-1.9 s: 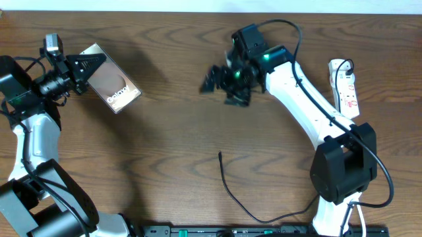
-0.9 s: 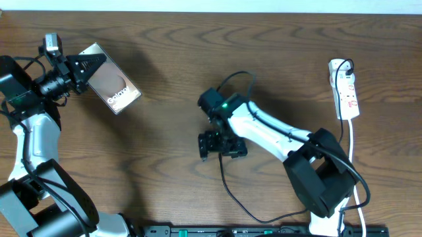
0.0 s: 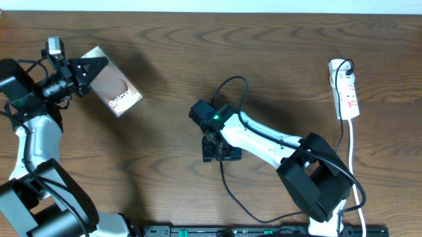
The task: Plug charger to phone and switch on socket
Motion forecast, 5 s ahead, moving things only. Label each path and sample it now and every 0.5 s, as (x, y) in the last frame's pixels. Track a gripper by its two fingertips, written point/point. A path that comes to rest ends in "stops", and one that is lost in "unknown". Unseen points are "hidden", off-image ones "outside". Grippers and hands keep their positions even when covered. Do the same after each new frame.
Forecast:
Galaxy smartphone: (112, 81) (112, 81) (112, 81) (112, 81) (112, 81) (112, 81) (112, 81) (112, 81) (112, 81) (120, 81) (130, 81)
black charging cable: (309, 210) (309, 210) (309, 210) (308, 210) (308, 211) (308, 211) (308, 211) (308, 211) (309, 210) (303, 197) (296, 180)
robot's left gripper: (106, 61)/(106, 60) (106, 61)/(106, 60) (106, 61)/(106, 60) (106, 61)/(106, 60) (106, 61)/(106, 60) (106, 61)/(106, 60) (106, 61)/(106, 60) (106, 61)/(106, 60) (106, 61)/(106, 60) (106, 61)/(106, 60) (128, 60)/(127, 60)
robot's right gripper: (210, 159)/(229, 158) (213, 160)/(229, 160) (217, 160)/(224, 160) (222, 161)/(222, 161) (224, 166)/(225, 166) (223, 173)/(224, 173) (221, 170)/(225, 170) (224, 169)/(224, 169) (223, 169)/(223, 169) (176, 157)/(176, 157) (167, 154)/(167, 154)

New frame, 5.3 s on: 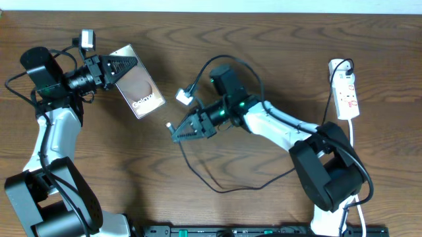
Galaxy smartphone: (136, 82) (145, 82) (151, 83) stops
robot's left gripper: (135, 60)/(135, 60) (148, 62)/(148, 62) stops
robot's right gripper: (173, 137)/(173, 137) (172, 135)/(172, 135) (170, 133)/(170, 133) (169, 130)/(169, 130) (168, 129)/(168, 129) stops

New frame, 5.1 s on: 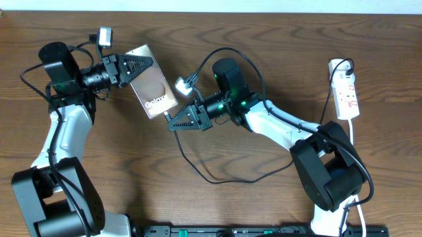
robot's right gripper: (169, 126)/(169, 126) (169, 126)/(169, 126) (169, 127)/(169, 127) (170, 126)/(170, 126) (170, 125)/(170, 125) (172, 124)/(172, 124) (172, 124)/(172, 124) (171, 122)/(171, 122) (169, 121)/(169, 121) (169, 118)/(169, 118) (168, 115)/(168, 115)

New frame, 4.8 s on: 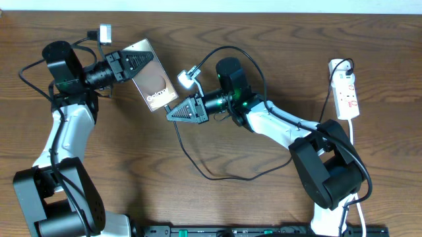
Galaxy smartphone: (151, 75) (151, 76) (149, 77) (147, 79) (144, 80) (134, 108) (131, 118) (136, 123) (137, 124) (139, 126) (141, 127)
black charging cable: (288, 163) (288, 163) (287, 162) (287, 162) (286, 162) (282, 165) (281, 167) (284, 169) (285, 170) stops
robot's left gripper: (152, 55)/(152, 55) (153, 57)/(153, 57) (154, 58)/(154, 58) (160, 63)/(160, 63) (143, 61)/(143, 61) (129, 95)/(129, 94) (130, 108)/(130, 107) (133, 110)/(133, 109) (135, 114)/(135, 114) (135, 115)/(136, 114) (136, 118)/(139, 113)
robot's right gripper: (168, 115)/(168, 115) (168, 116)/(168, 116) (168, 115)/(168, 114) (165, 111)/(171, 102) (167, 109)/(173, 102) (169, 107)/(176, 101) stops

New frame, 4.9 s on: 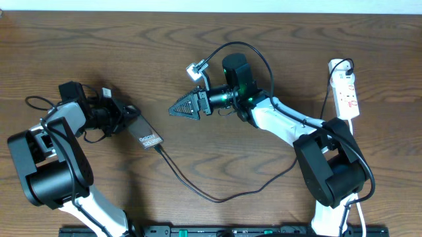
Galaxy smartphone: (140, 127) (142, 129) (144, 131) (145, 133) stops
black charging cable: (287, 170) (288, 173) (289, 176) (290, 177) stops
robot's left gripper: (135, 117)/(138, 113) (136, 121)/(141, 112) (136, 127)/(143, 114) (134, 132)/(143, 117) (134, 136)/(143, 120) (134, 141)/(144, 125) (133, 143)/(145, 125) (119, 135)/(135, 117) (111, 104)/(131, 92) (119, 103)/(139, 92) (119, 103)/(139, 92)
robot's right gripper: (170, 110)/(178, 103) (170, 110)/(178, 103) (170, 110)/(178, 104) (170, 110)/(178, 104) (170, 110)/(178, 103) (170, 110)/(178, 104) (170, 110)/(178, 104) (170, 110)/(178, 104) (175, 109)/(187, 107) (226, 76)/(241, 84) (327, 42)/(355, 56)

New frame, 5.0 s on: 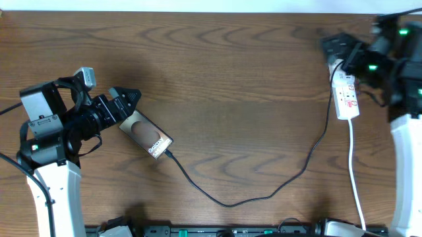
robot's right gripper: (327, 42)/(355, 56) (396, 56)/(416, 78) (366, 75)/(376, 93) (342, 79)/(364, 89) (334, 81)/(355, 90) (334, 81)/(354, 89) (334, 79)/(354, 86) (332, 77)/(351, 85) (331, 75)/(350, 84) (331, 76)/(350, 87) (329, 77)/(348, 88)

